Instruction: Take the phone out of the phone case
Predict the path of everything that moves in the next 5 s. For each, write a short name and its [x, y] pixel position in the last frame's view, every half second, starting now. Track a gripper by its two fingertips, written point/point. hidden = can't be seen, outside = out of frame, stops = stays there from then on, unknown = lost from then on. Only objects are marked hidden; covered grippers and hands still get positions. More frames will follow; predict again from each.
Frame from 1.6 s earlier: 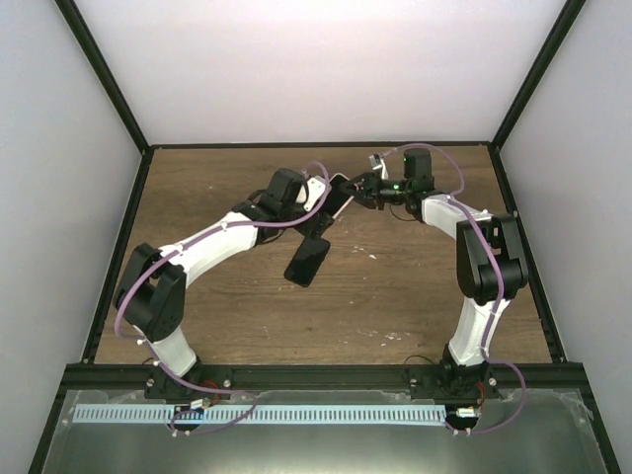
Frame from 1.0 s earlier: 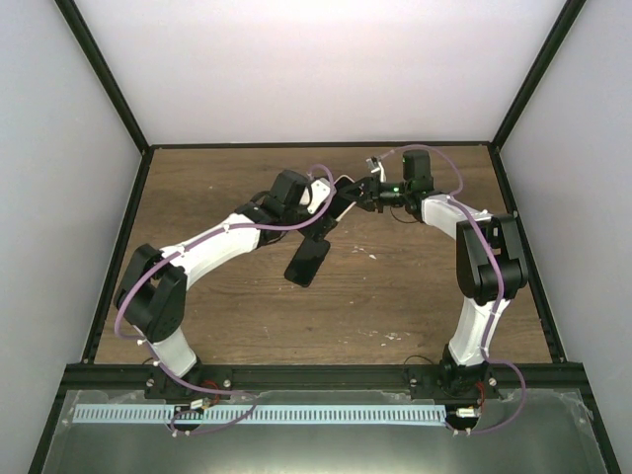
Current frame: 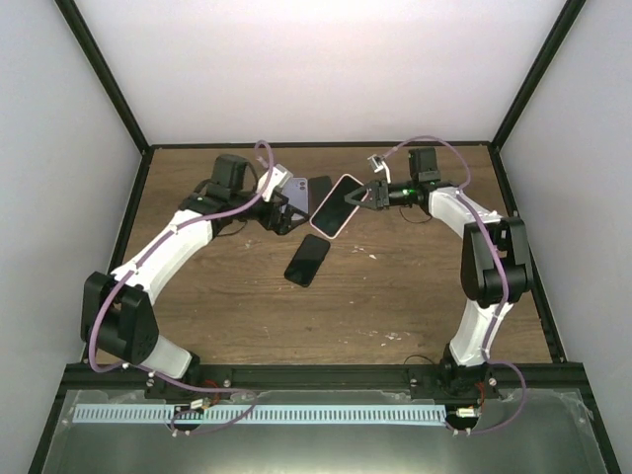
robot's left gripper: [290, 202]/[310, 219] [298, 222]/[309, 232] [299, 223]/[309, 230] [294, 220]/[307, 227] [291, 224]/[301, 234] [295, 223]/[304, 230] [275, 215]/[287, 220] [280, 218]/[289, 231] [294, 227]/[300, 238] [293, 226]/[301, 233] [297, 222]/[304, 228]

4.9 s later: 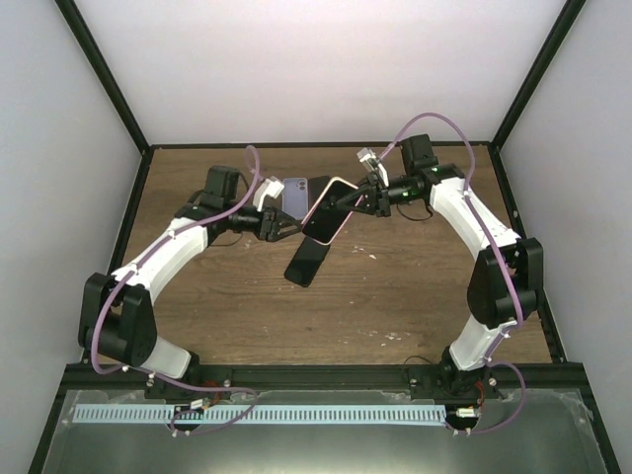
cream phone case: [331, 210] [327, 207] [324, 203] [316, 197] [298, 182] [282, 179] [276, 182] [273, 178] stops
pink-edged phone: [331, 210] [327, 207] [324, 203] [316, 197] [298, 182] [282, 178] [276, 181] [274, 177] [271, 170] [271, 170] [276, 171]
robot's left gripper: [295, 221]/[303, 227] [310, 218]/[313, 224] [315, 214]/[318, 218] [312, 214]/[313, 214] [292, 193]/[293, 192] [279, 191]/[280, 190] [278, 191]/[279, 189] [275, 186]/[276, 184] stops
robot's right gripper: [337, 206]/[337, 204] [336, 204]/[334, 202] [329, 198]/[327, 196] [322, 197]/[319, 192] [326, 173]/[336, 158] [290, 183]/[304, 164] [277, 199]/[289, 180] [277, 187]/[287, 174] [276, 181]/[284, 167] [279, 174]/[280, 172] [284, 173]/[286, 171]

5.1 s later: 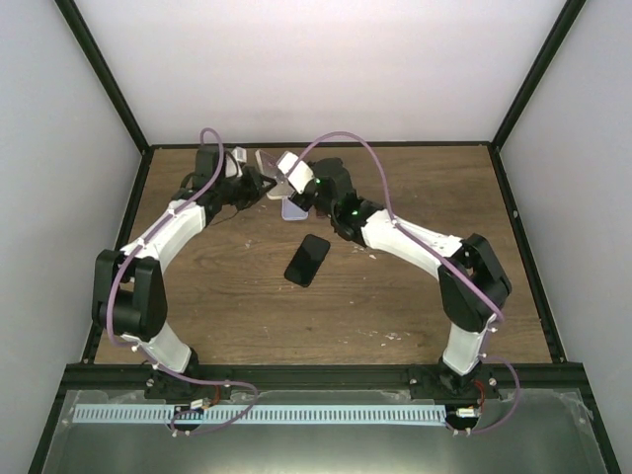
cream phone case: [275, 175] [272, 183] [268, 191] [265, 198] [269, 200] stops
pink-edged phone: [279, 169] [300, 161] [321, 154] [340, 147] [340, 147] [337, 144] [318, 151] [297, 160] [285, 166] [271, 165] [280, 169]
robot's left gripper: [273, 185]/[274, 183] [252, 192]/[254, 191] [255, 194]/[256, 193] [260, 206]/[261, 205] [262, 210]/[270, 206] [233, 199]/[258, 188] [243, 160]/[257, 141] [272, 174]/[279, 157] [277, 163]/[278, 160] [265, 161]/[265, 159] [272, 166]/[273, 166]
robot's right gripper: [289, 170]/[291, 168] [326, 133]/[329, 131] [347, 152]/[349, 150] [349, 153]/[351, 151] [349, 153]/[351, 152] [347, 150]/[349, 149] [324, 171]/[325, 169] [299, 179]/[300, 177] [292, 185]/[292, 183] [295, 202]/[301, 181] [312, 178]/[326, 149]

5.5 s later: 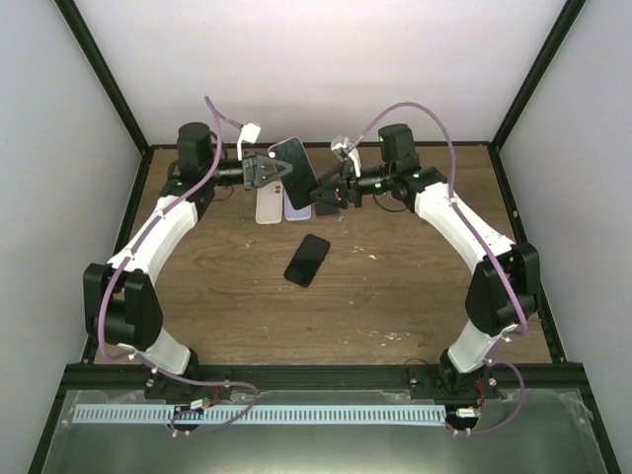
pink-edged phone: [295, 173] [305, 176] [321, 174] [335, 180] [350, 186] [350, 192] [343, 193] [352, 190] [351, 190] [346, 193] [345, 193]
robot's left gripper: [292, 167]/[292, 167] [298, 171]/[298, 172] [274, 161]/[286, 168] [260, 172]/[277, 179] [258, 177]/[276, 184] [258, 181]/[277, 186] [257, 181]/[277, 186] [257, 181]/[277, 186] [257, 181]/[276, 186] [257, 181]/[276, 186] [251, 181]/[273, 185]
robot's right gripper: [313, 195]/[315, 184] [314, 195]/[314, 193] [333, 189]/[334, 188] [362, 193]/[364, 193] [360, 197]/[361, 197] [355, 200]/[356, 201] [347, 203]/[348, 205] [357, 200]/[359, 201] [357, 201]/[358, 202] [348, 201]/[351, 203] [341, 199]/[352, 204]

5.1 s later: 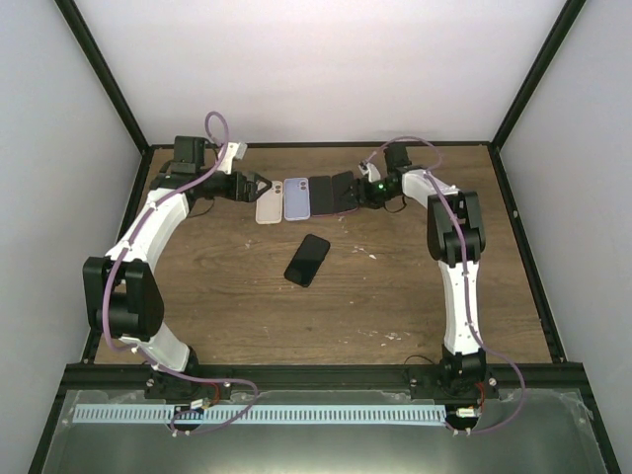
phone in black case: [307, 261] [307, 261] [307, 261] [307, 261] [307, 261] [307, 261] [314, 246] [326, 218] [332, 220] [334, 223] [333, 227]
robot's left gripper: [247, 180]/[271, 185] [228, 174]/[258, 180] [251, 214]/[279, 223] [276, 252]/[301, 260] [295, 258]/[319, 271] [296, 257]/[318, 271] [295, 243]/[318, 257] [313, 210]/[337, 224] [320, 208]/[343, 225] [322, 211]/[344, 230] [318, 213]/[342, 238]
robot's right gripper: [339, 199]/[352, 204] [338, 202]/[361, 203] [344, 196]/[369, 192] [366, 194]/[392, 191] [369, 199]/[395, 197] [369, 198]/[395, 196] [360, 203]/[379, 206] [344, 209]/[353, 213] [341, 208]/[345, 210] stops

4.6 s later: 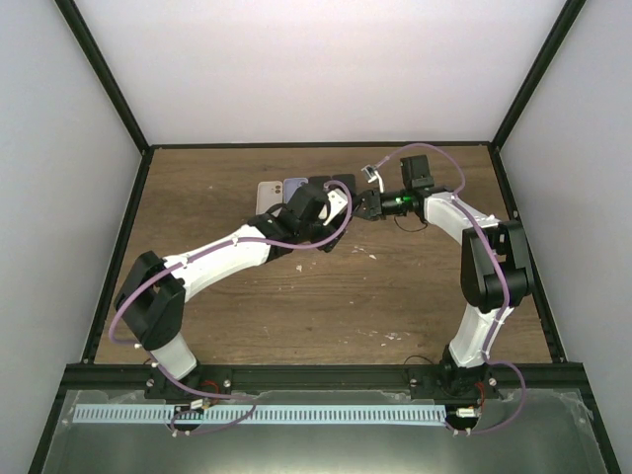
phone in black case: [334, 224] [332, 225] [331, 216] [330, 220] [329, 221] [323, 221] stops
robot's left gripper: [322, 211]/[343, 231] [310, 216]/[334, 243] [281, 220]/[300, 235] [288, 231]/[302, 240] [287, 231]/[301, 240] [281, 228]/[298, 235] [274, 225]/[287, 237] [285, 235]/[296, 247] [284, 237]/[295, 244] [265, 229]/[280, 233] [280, 231]/[288, 245]
robot's right gripper: [342, 210]/[343, 211] [342, 211]/[343, 212] [341, 208]/[341, 207] [339, 213]/[339, 212] [338, 213]/[338, 212] [330, 214]/[329, 213] [330, 211]/[330, 210] [330, 210]/[329, 209] [331, 214]/[330, 213] [332, 218]/[331, 216] [335, 212]/[334, 211]

